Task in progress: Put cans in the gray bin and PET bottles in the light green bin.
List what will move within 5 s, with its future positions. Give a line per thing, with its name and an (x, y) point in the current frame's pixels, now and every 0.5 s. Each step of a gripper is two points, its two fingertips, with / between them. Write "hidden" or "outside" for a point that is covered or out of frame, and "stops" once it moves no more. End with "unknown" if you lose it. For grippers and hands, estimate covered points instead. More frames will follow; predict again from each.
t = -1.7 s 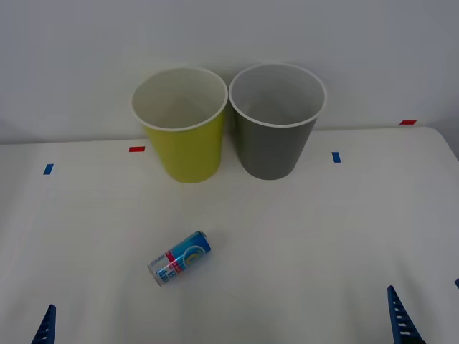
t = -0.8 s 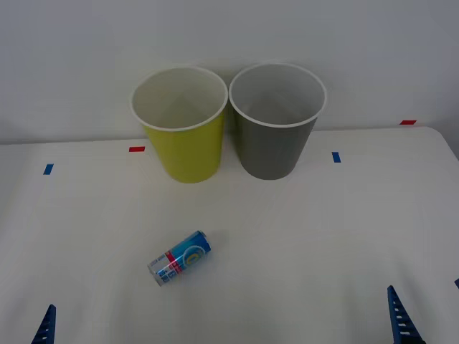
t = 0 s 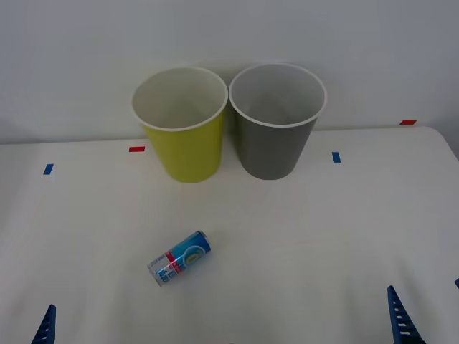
robot's left gripper: (49, 309)/outside (54, 312)/outside (78, 309)/(21, 296) (122, 298)/(76, 272) (149, 281)/(109, 249) (160, 278)/(121, 244) (174, 278)/(138, 243) (179, 282)/(148, 243) (190, 280)/(162, 238) (199, 278)/(170, 238) (213, 271)/(182, 237)

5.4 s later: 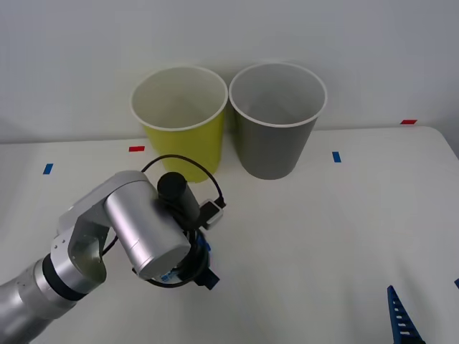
blue and white drink can: (180, 258) (180, 258) (181, 259) (191, 267) (190, 266) (187, 252) (180, 235) (164, 205) (147, 146) (155, 87) (186, 34)
robot's left gripper: (208, 276)/(176, 245) (207, 275)/(173, 246) (211, 271)/(177, 244) (205, 265)/(190, 252) (196, 257)/(196, 257) (202, 247)/(202, 247) (196, 219)/(196, 219) (185, 198)/(184, 197) (159, 135)/(158, 134) (167, 65)/(166, 65) (198, 4)/(197, 4)

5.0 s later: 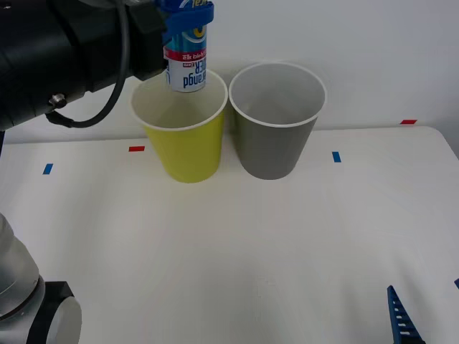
blue and white drink can: (186, 34) (238, 15) (275, 9) (285, 17) (295, 27) (294, 35) (297, 40) (292, 86) hidden hidden hidden
robot's left gripper: (198, 4)/(197, 4) outside outside outside (305, 5)/(304, 5) (304, 16)/(303, 15) (307, 21)/(306, 20) (323, 28)/(293, 17) (328, 30)/(278, 11) (330, 27)/(279, 9) (310, 11)/outside

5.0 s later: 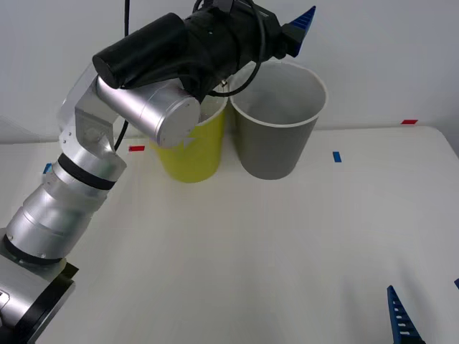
robot's left gripper: (310, 11)/outside (247, 13)/outside (180, 45)/(119, 23) (110, 88)/(44, 72) (81, 122)/(16, 114) (71, 155)/(10, 149) (62, 220)/(2, 216) (57, 279)/outside (52, 308)/outside (50, 315)/outside (50, 315)/outside

